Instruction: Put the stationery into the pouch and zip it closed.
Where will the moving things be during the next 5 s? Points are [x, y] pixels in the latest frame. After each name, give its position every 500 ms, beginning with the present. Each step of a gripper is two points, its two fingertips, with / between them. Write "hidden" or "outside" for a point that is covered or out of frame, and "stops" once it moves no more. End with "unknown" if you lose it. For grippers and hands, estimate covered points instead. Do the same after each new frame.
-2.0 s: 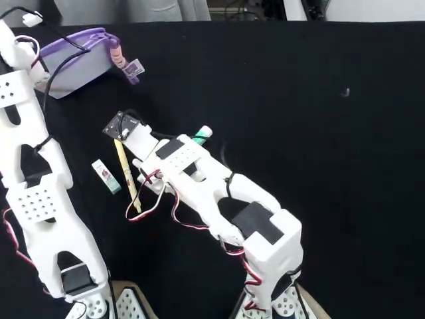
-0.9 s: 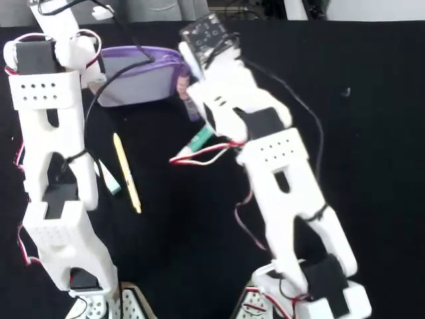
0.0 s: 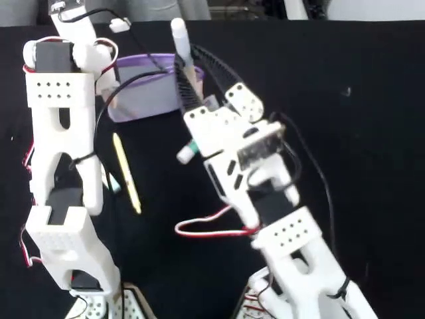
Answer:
purple translucent pouch: [147, 86] [150, 87] [152, 87] [152, 88] [150, 89] [148, 88] [147, 87] [137, 86] [133, 85] [121, 82] [114, 80]
white and cream pen: [187, 54] [175, 53] [164, 51] [155, 48] [155, 69] [162, 123] [170, 177] [156, 222] [150, 230] stops
left gripper: [114, 92]/[120, 90] [118, 94]/[123, 92] [120, 95]/[126, 93] [121, 94]/[126, 92] [120, 92]/[125, 90] [116, 91]/[122, 89] [112, 90]/[118, 88] [102, 89]/[107, 87] [98, 89]/[103, 87] [86, 88]/[92, 85] [80, 86]/[86, 84]
right gripper: [177, 54]/[193, 46] [166, 53]/[183, 46] [154, 51]/[171, 44] [145, 47]/[159, 39] [144, 50]/[155, 44] [146, 61]/[155, 56] [148, 73]/[155, 68] [165, 73]/[171, 68] [169, 117]/[175, 113] [147, 159]/[154, 154] [141, 191]/[153, 178]

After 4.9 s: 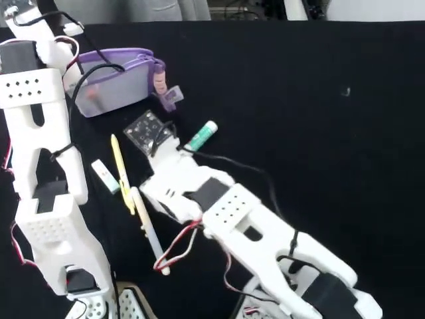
purple translucent pouch: [114, 80] [114, 80] [110, 79] [110, 79] [110, 79] [127, 76] [150, 76] [160, 77] stops
white and cream pen: [150, 230] [150, 230] [151, 229] [163, 211] [175, 193] [191, 108] [185, 58] [183, 46] [193, 41] [198, 39] [185, 54]
left gripper: [80, 86]/[86, 84] [80, 86]/[85, 83] [76, 86]/[82, 83] [77, 86]/[82, 83] [77, 86]/[82, 83] [99, 85]/[104, 83] [125, 83]/[130, 81] [135, 84]/[141, 82] stops
right gripper: [142, 186]/[153, 173] [135, 213]/[153, 197] [137, 215]/[149, 208] [150, 198]/[161, 191] [162, 181]/[173, 175] [178, 105]/[193, 98] [174, 54]/[189, 45] [173, 38]/[190, 31] [183, 32]/[201, 26] [189, 28]/[210, 23] [183, 33]/[209, 23]

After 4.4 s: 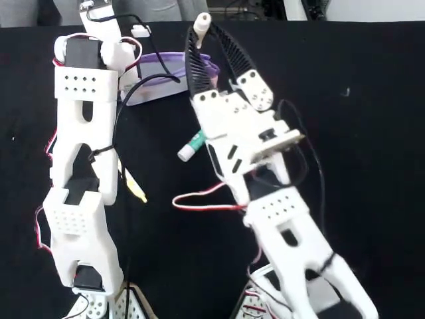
purple translucent pouch: [163, 77] [162, 77] [160, 78] [159, 78] [157, 78] [157, 78] [157, 78] [155, 77] [144, 76] [139, 75] [134, 73]
white and cream pen: [201, 37] [188, 51] [175, 66] [164, 78] [161, 80] [161, 80] [161, 80] [158, 79] [147, 78] [142, 77] [137, 75]
yellow pen: [122, 169] [122, 169] [122, 169] [122, 169] [122, 169] [122, 169] [122, 169] [122, 169] [122, 169] [121, 169] [139, 160]
left gripper: [135, 84]/[141, 82] [133, 83]/[139, 82] [131, 83]/[137, 81] [128, 83]/[133, 81] [124, 83]/[129, 81] [124, 83]/[129, 81] [124, 83]/[129, 81] [121, 82]/[126, 80] [111, 82]/[116, 80] [106, 82]/[111, 80] [102, 82]/[107, 80]
right gripper: [191, 27]/[210, 23] [185, 32]/[209, 23] [179, 36]/[208, 23] [177, 40]/[212, 22] [182, 77]/[213, 59] [173, 133]/[196, 117] [140, 166]/[166, 146] [124, 186]/[146, 163] [121, 185]/[142, 165] [120, 181]/[134, 169] [137, 167]/[147, 161]

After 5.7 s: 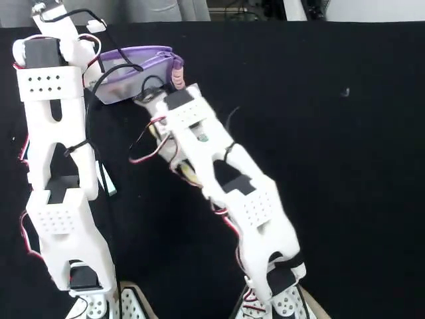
purple translucent pouch: [131, 73] [131, 73] [136, 73] [139, 73] [149, 75] [159, 77] [162, 78] stops
yellow pen: [175, 158] [212, 100] [209, 40] [211, 7] [196, 15] [180, 24] [179, 25] [181, 24] [180, 26] [175, 28] [177, 49]
left gripper: [100, 82]/[106, 80] [100, 82]/[106, 80] [107, 82]/[112, 80] [111, 82]/[116, 80] [120, 83]/[125, 81] [129, 83]/[134, 81] stops
right gripper: [169, 159]/[178, 153] [209, 108]/[219, 103] [205, 56]/[217, 51] [204, 27]/[219, 22] [188, 33]/[203, 28] [172, 40]/[188, 33] [171, 40]/[186, 33] [172, 38]/[188, 32] [171, 41]/[187, 36] [167, 48]/[182, 42] [166, 50]/[190, 38]

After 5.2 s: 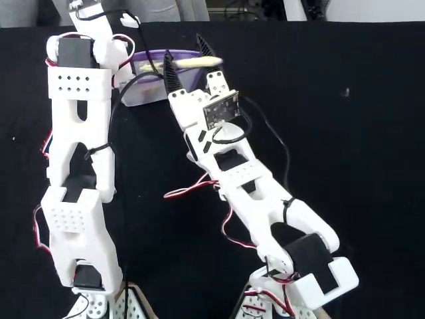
purple translucent pouch: [163, 76] [158, 77] [129, 75] [93, 75] [72, 77] [63, 77] [62, 76] [62, 76] [62, 76] [62, 76] [88, 73]
yellow pen: [181, 64] [157, 83] [129, 85] [94, 84] [74, 86] [65, 86] [64, 85] [64, 85] [64, 85] [66, 85] [92, 82]
white and teal eraser: hidden [104, 177] [104, 177] [104, 177] [104, 177] [104, 177] [104, 177] hidden [102, 182] [118, 164] [153, 118]
left gripper: [130, 83]/[135, 81] [126, 83]/[131, 81] [96, 82]/[102, 80] [61, 83]/[66, 80] [41, 85]/[46, 83] [31, 87]/[36, 84] [31, 86]/[36, 84] [31, 86]/[36, 84] [31, 86]/[36, 84] [31, 86]/[36, 84] [56, 82]/[61, 79]
right gripper: [167, 50]/[197, 34] [173, 44]/[208, 26] [174, 73]/[208, 53] [145, 122]/[172, 101] [111, 148]/[137, 129] [98, 163]/[124, 148] [98, 180]/[121, 165] [95, 184]/[114, 173] [96, 184]/[108, 178] [112, 167]/[125, 161] [146, 121]/[160, 116]

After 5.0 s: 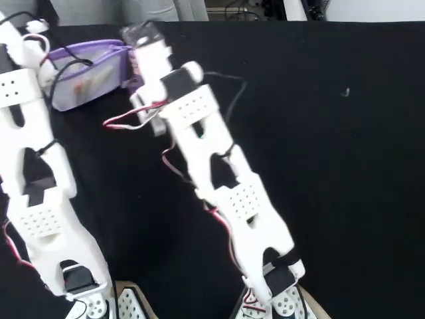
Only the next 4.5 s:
purple translucent pouch: [88, 73] [120, 75] [152, 77] [160, 78] [160, 81] stops
yellow pen: [92, 82] [124, 84] [156, 87] [165, 88] stops
white and teal eraser: [153, 118] [180, 75] [207, 32] [209, 13] [200, 8] [198, 9] [214, 16] [216, 20] [222, 22] [235, 41]
left gripper: [56, 82]/[61, 79] [88, 82]/[93, 79] [120, 82]/[126, 80] [128, 83]/[134, 81] stops
right gripper: [146, 121]/[160, 116] [172, 79]/[187, 74] [197, 38]/[214, 33] [199, 19]/[217, 14] [188, 11]/[209, 9] [185, 14]/[209, 8] [199, 19]/[227, 11] [201, 21]/[229, 13] [206, 22]/[236, 14] [220, 39]/[250, 31]

